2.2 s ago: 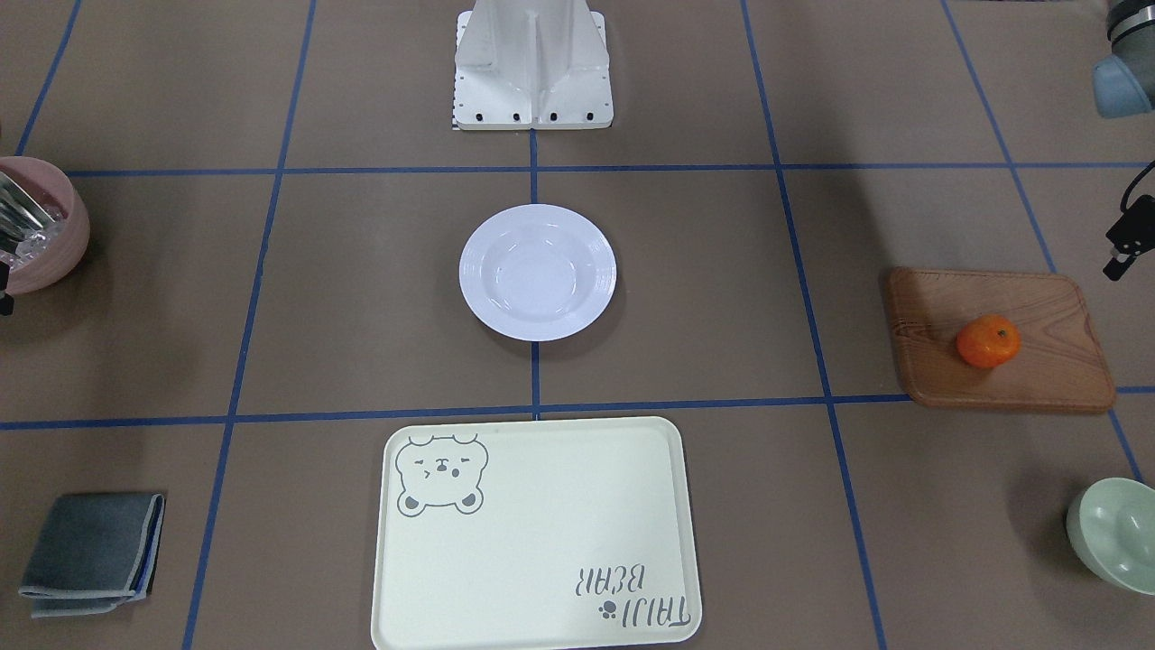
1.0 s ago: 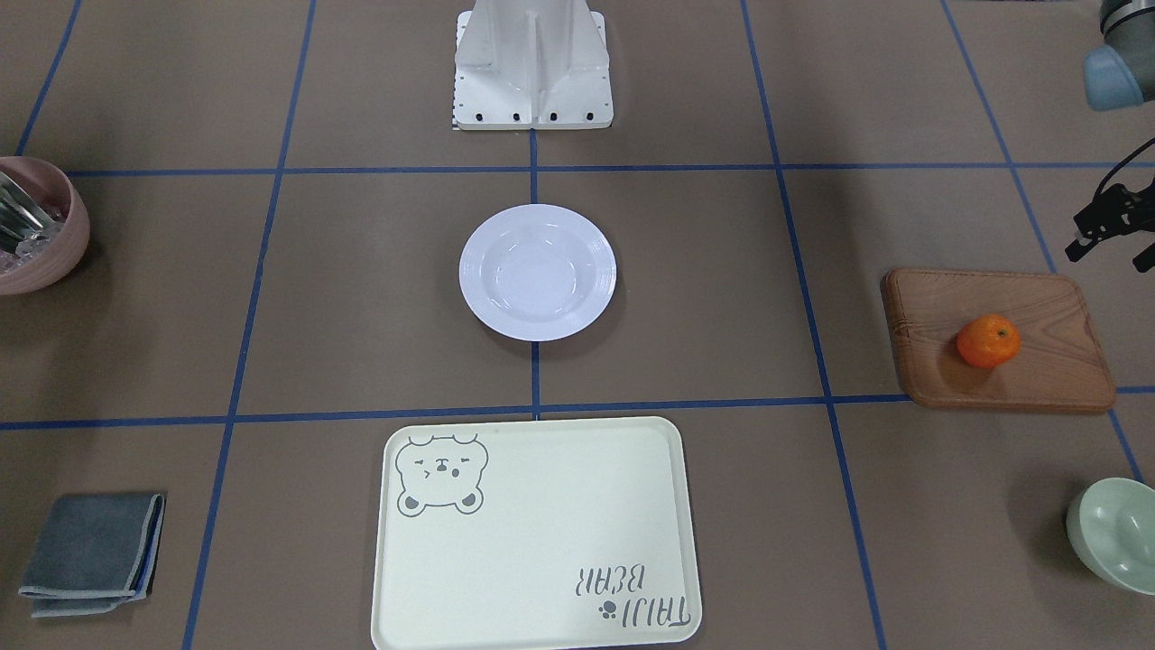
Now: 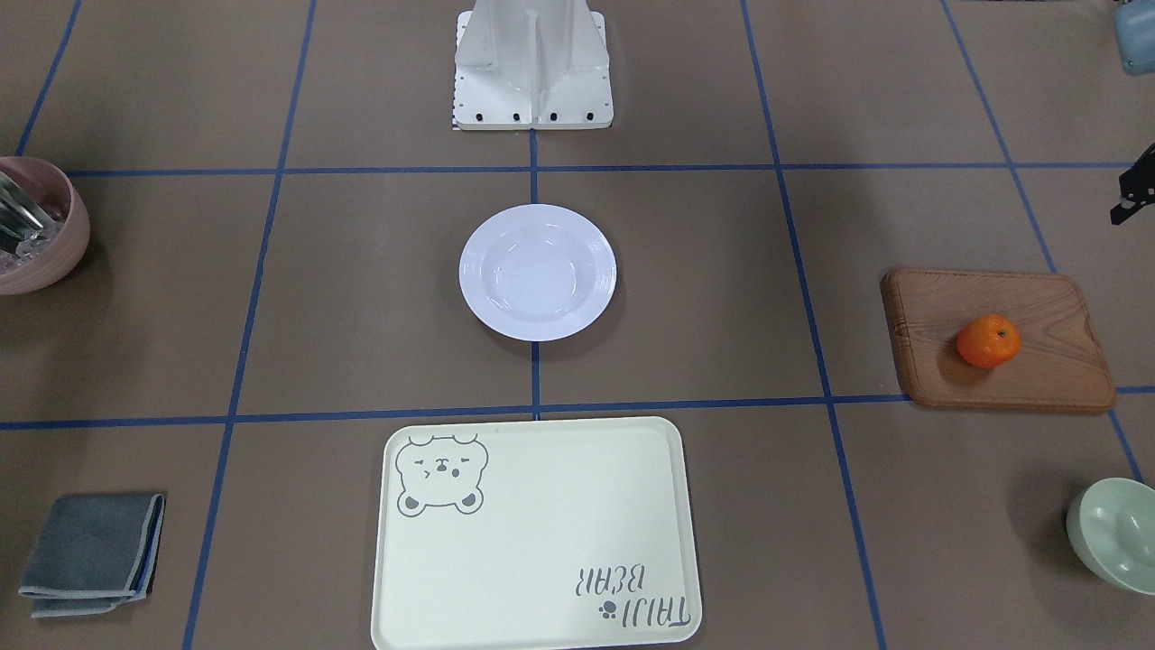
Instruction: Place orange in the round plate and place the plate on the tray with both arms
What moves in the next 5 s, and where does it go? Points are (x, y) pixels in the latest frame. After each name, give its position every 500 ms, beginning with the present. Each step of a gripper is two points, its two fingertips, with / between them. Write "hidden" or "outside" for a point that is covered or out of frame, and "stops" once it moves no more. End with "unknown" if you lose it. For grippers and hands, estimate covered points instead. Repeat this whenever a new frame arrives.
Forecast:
orange: (987, 341) (987, 341) (987, 341) (987, 341) (990, 341) (995, 339) (1001, 338) (866, 320) (721, 301) (576, 282) (544, 280)
robot's left gripper: outside/(1118, 220) outside/(1114, 217) outside/(1112, 230) (1115, 322)/(1047, 309) (1059, 346)/(993, 337) (1035, 353)/(972, 346) (1031, 344)/(980, 339) (964, 334)/(917, 332) (754, 304)/(707, 309) (598, 274)/(550, 281) (568, 269)/(521, 277)
robot's right gripper: outside outside (127, 301)/(60, 311) (157, 306)/(93, 315) (160, 308)/(96, 318) (160, 309)/(96, 319) (161, 309)/(97, 318) stops

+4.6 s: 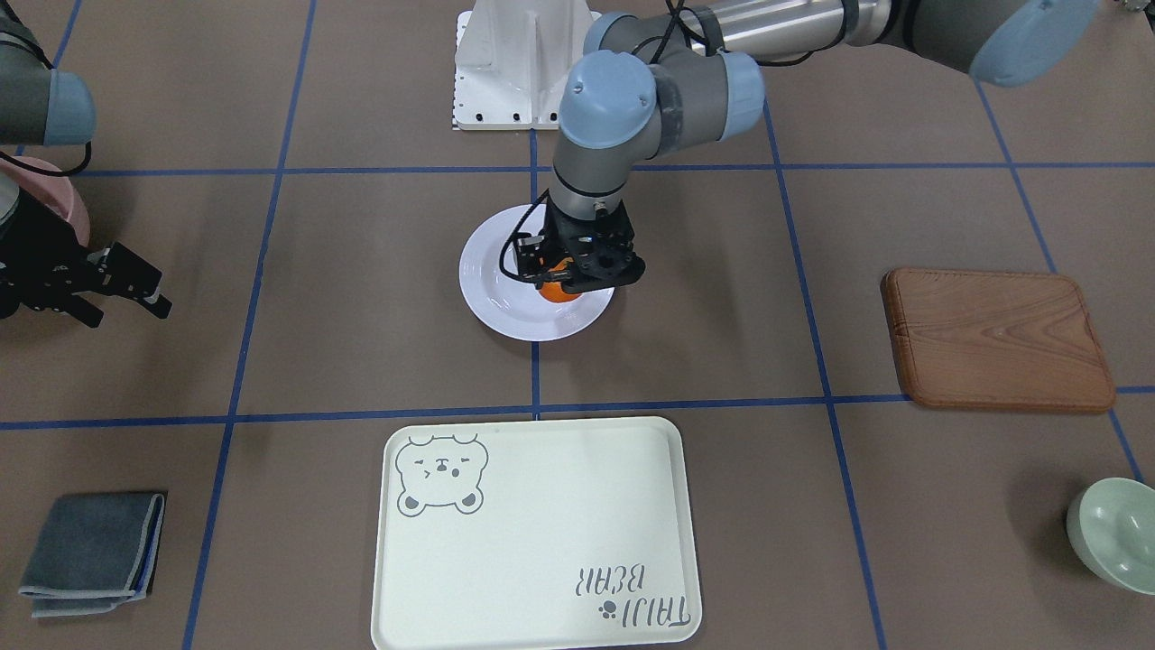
orange: (561, 280) (542, 280) (539, 268) (538, 255) (538, 255) (538, 255) (538, 255) (538, 255) (541, 254) (548, 253) (559, 265)
robot's left gripper: (590, 273)/(543, 281) (568, 268)/(521, 277) (612, 249)/(551, 259) (700, 255)/(637, 263) (812, 276)/(745, 279) (869, 288)/(800, 291) (880, 289)/(810, 292) (879, 287)/(809, 290) (878, 279)/(808, 282) stops
robot's right gripper: (167, 313)/(103, 322) (169, 314)/(105, 323) (239, 312)/(178, 319) (356, 297)/(299, 301) (446, 284)/(391, 284) (485, 297)/(442, 297) (472, 289)/(440, 295) (488, 267)/(459, 277) (498, 261)/(468, 271) (501, 264)/(480, 271) (495, 268)/(492, 270)

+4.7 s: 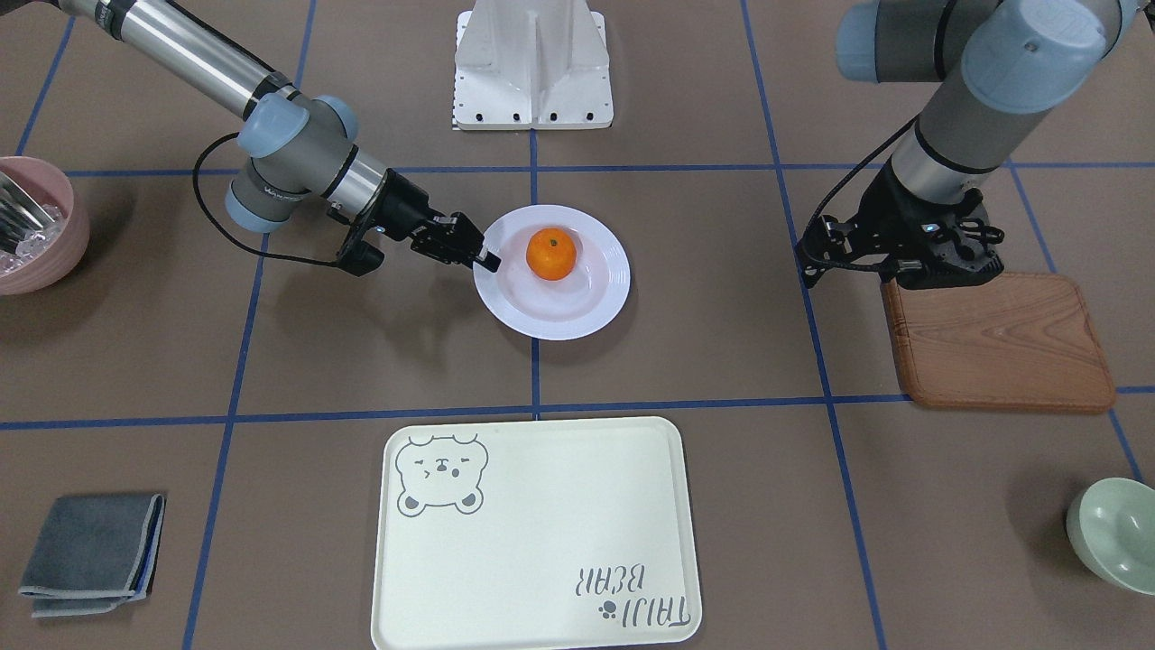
orange: (550, 253) (564, 273) (578, 293) (586, 329) (578, 409) (567, 469) (556, 528) (551, 542) (549, 532) stops
white round plate: (552, 271) (556, 281) (560, 290) (562, 316) (555, 389) (548, 447) (542, 505) (539, 520) (538, 511) stops
robot's left gripper: (879, 277)/(809, 280) (879, 276)/(808, 280) (881, 276)/(810, 280) (889, 277)/(818, 282) (898, 276)/(826, 280) (908, 264)/(835, 270) (910, 260)/(837, 266) (915, 261)/(842, 268) (917, 262)/(843, 269) (944, 268)/(867, 273) (1043, 285)/(954, 277)
robot's right gripper: (499, 267)/(487, 271) (497, 267)/(494, 269) (509, 262)/(508, 263) (500, 283)/(499, 284) (490, 355)/(490, 356) (476, 464)/(476, 463) (486, 475)/(486, 474) (500, 452)/(497, 450) (482, 386)/(475, 384) (466, 302)/(448, 313) (404, 330)/(356, 341)

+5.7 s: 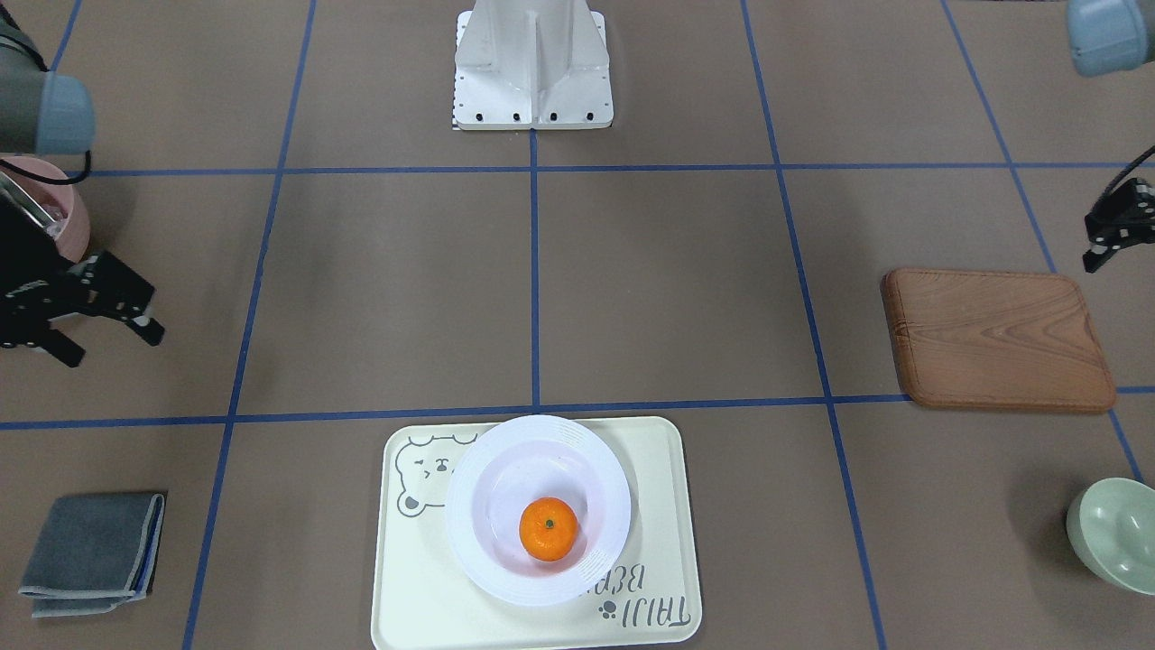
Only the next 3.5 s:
robot's left gripper: outside/(1088, 267) outside outside outside outside stops
robot's right gripper: (163, 340)/(88, 361) (11, 318)/outside outside outside outside outside outside outside

